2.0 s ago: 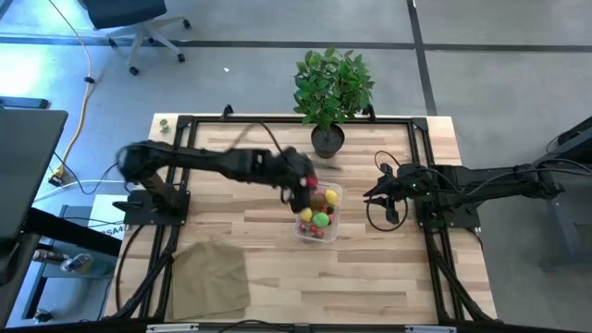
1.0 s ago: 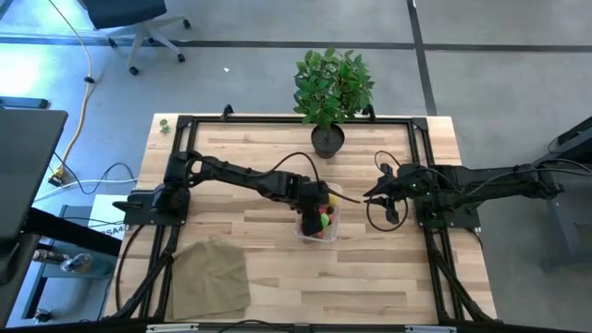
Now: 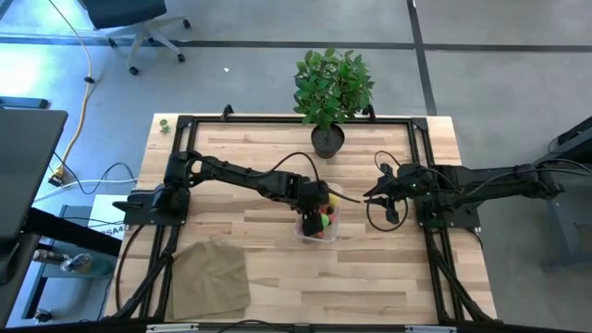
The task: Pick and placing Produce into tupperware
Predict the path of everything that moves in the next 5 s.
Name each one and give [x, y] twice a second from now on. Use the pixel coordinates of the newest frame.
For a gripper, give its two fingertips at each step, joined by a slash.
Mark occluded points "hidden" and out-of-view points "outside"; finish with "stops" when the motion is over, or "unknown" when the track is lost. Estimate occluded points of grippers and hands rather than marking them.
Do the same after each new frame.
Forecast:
robot's left gripper: [316, 206]/[320, 220] [323, 200]/[326, 216] [303, 187]/[302, 202] [286, 171]/[286, 177] [293, 182]/[293, 183] [315, 190]/[315, 191] [307, 189]/[307, 190] [310, 182]/[310, 183] [321, 189]/[321, 189] [331, 205]/[331, 206] [290, 184]/[290, 184]

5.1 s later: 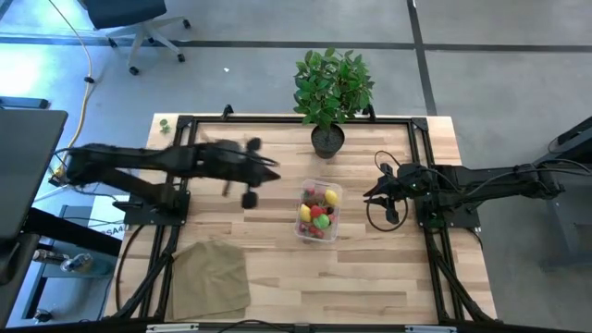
robot's left gripper: [282, 180]/[282, 180] [240, 165]/[240, 166] [230, 166]/[230, 166] [220, 165]/[220, 165] [212, 163]/[212, 163] [221, 168]/[221, 168] [232, 176]/[232, 176] stops
robot's right gripper: [363, 201]/[363, 197] [363, 201]/[363, 197] [363, 201]/[363, 197] [363, 201]/[363, 197] [363, 201]/[363, 197] [363, 201]/[363, 197] [363, 201]/[363, 197] [363, 201]/[363, 197] [363, 201]/[363, 197] [355, 192]/[355, 188] [403, 148]/[401, 143]

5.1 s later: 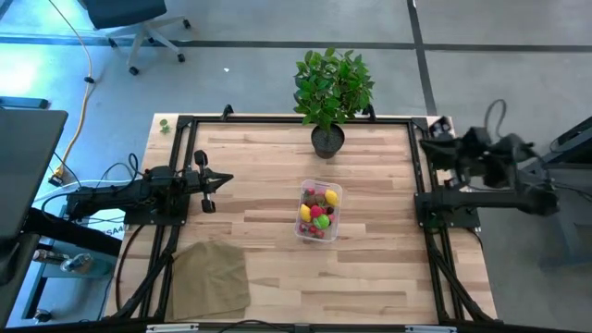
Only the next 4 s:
robot's right gripper: [414, 144]/[413, 141] [440, 139]/[440, 139] [410, 149]/[410, 149] [386, 164]/[386, 164] [372, 179]/[372, 179] stops

